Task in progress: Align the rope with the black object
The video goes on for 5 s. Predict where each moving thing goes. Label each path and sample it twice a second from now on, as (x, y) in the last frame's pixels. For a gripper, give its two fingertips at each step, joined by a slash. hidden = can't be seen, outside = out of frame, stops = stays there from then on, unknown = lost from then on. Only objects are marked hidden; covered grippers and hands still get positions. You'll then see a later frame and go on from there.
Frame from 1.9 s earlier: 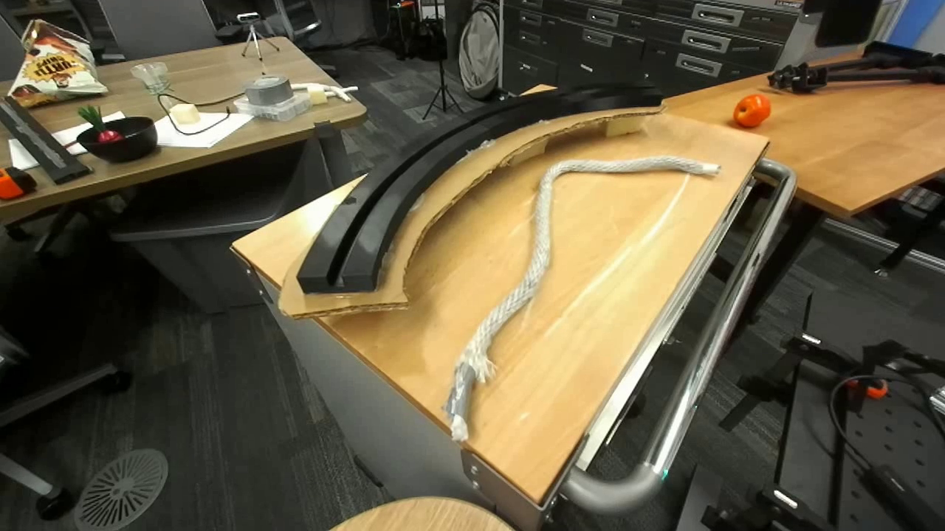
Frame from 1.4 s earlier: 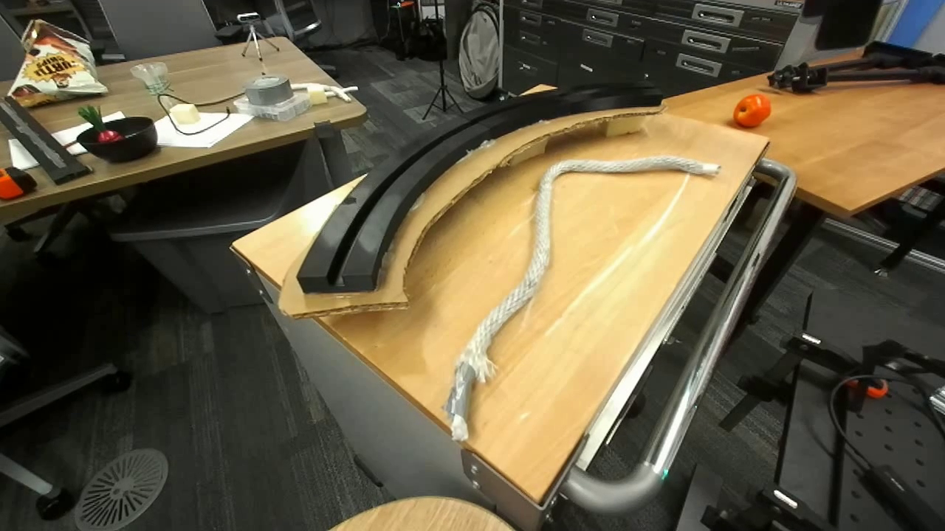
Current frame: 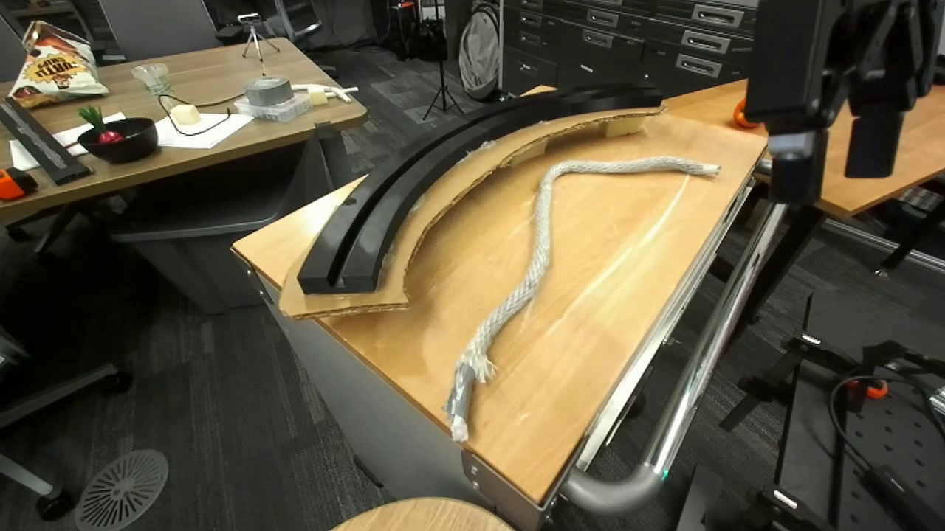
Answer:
white braided rope: (540, 257) (540, 257) (540, 257) (540, 257) (540, 257) (540, 255) (538, 253) (537, 249) (525, 219) (512, 188) (500, 162)
gripper: (863, 176)/(795, 199) (861, 213)/(785, 232) (632, 244)/(515, 261) (568, 267)/(464, 281) (573, 292)/(472, 309) (555, 300)/(471, 314) (519, 309)/(488, 313) (504, 305)/(493, 306) (482, 192)/(470, 190) (470, 21)/(456, 18) (416, 81)/(404, 81)

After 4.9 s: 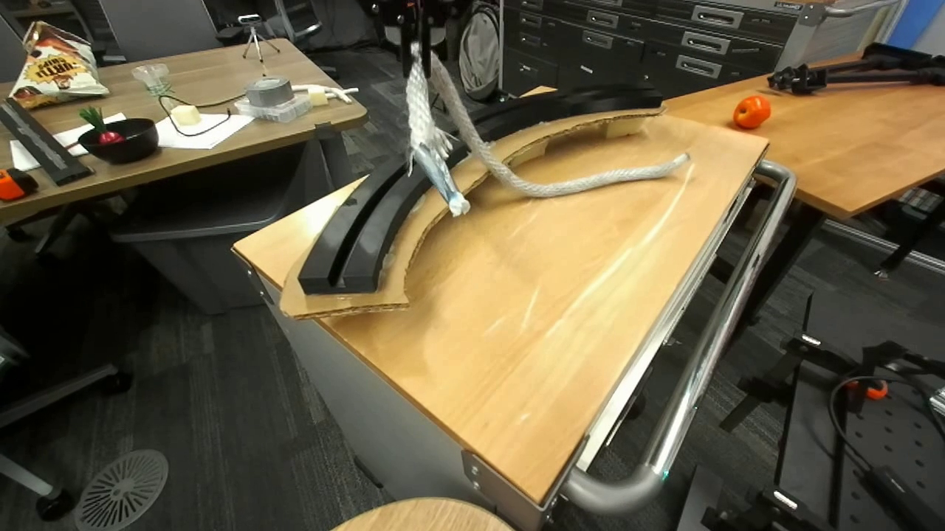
white braided rope: (502, 162) (487, 163) (472, 164) (474, 170) (478, 177) (497, 171) stops
gripper: (421, 72)/(409, 72) (375, 108)/(363, 108) (344, 138)/(333, 136) (348, 205)/(337, 205) (362, 203)/(352, 203) (399, 175)/(389, 176) (391, 161)/(381, 162) (379, 166)/(370, 165) (373, 189)/(364, 189) (388, 188)/(379, 189) (395, 187)/(387, 188)

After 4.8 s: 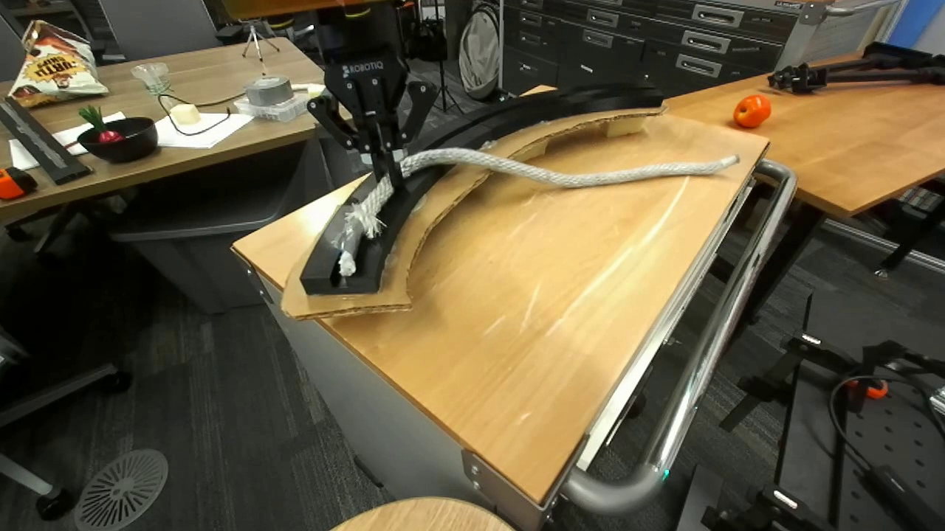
gripper: (396, 186)/(387, 187) (391, 189)/(381, 190) (385, 145)/(328, 149) outside (418, 3)/outside (532, 16)/(464, 5) (629, 43)/(564, 32) (651, 77)/(590, 62) (720, 159)/(670, 133) (726, 166)/(676, 138) (723, 171)/(674, 142)

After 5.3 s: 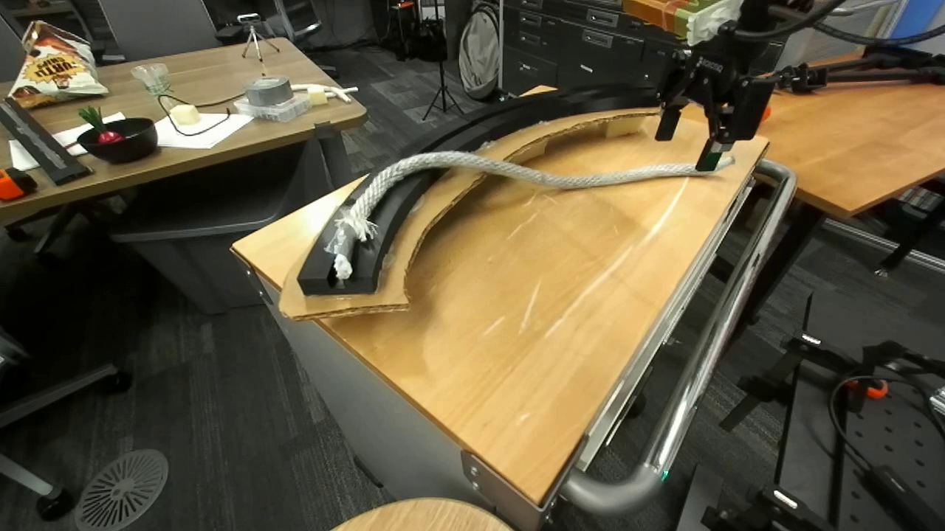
white braided rope: (490, 171) (490, 171) (490, 171) (490, 170) (490, 168) (486, 161) (478, 156) (469, 148) (461, 138) (455, 133) (451, 133)
gripper: (702, 171)/(664, 143) (675, 177)/(654, 150) (660, 180)/(649, 161) (659, 173)/(656, 170) (652, 139)/(649, 136) (622, 60)/(620, 57) (589, 37)/(588, 33) outside outside outside outside

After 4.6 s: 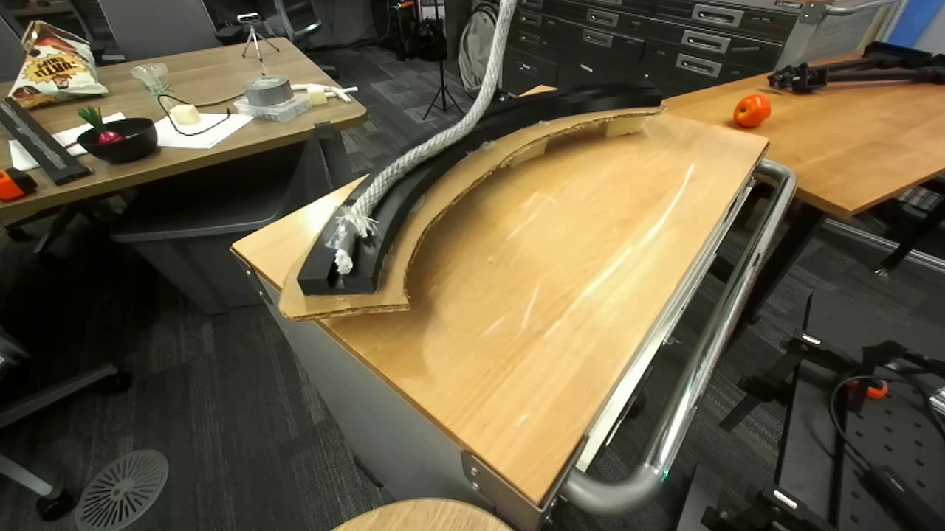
gripper: outside outside outside outside (548, 4)/outside (580, 16)/(578, 11) (572, 24)/(570, 20) outside (541, 0)/outside (557, 12)/(555, 8) (569, 30)/(567, 27)

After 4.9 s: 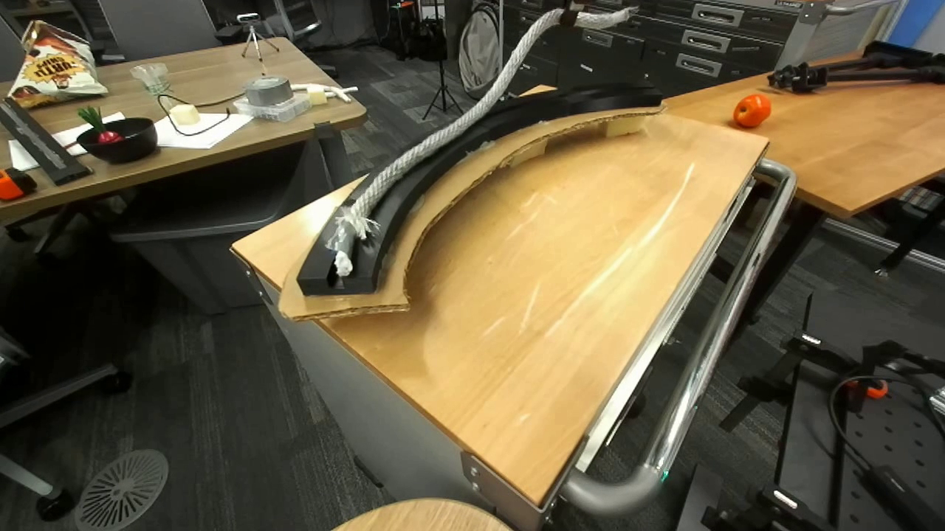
gripper: (566, 27)/(564, 23) (585, 43)/(582, 40) (600, 62)/(597, 60) (594, 74)/(590, 71) (598, 80)/(594, 77) (599, 97)/(596, 95) (599, 98)/(596, 95) (596, 96)/(593, 94) (594, 97)/(591, 94) (595, 94)/(592, 92) (605, 97)/(596, 89)

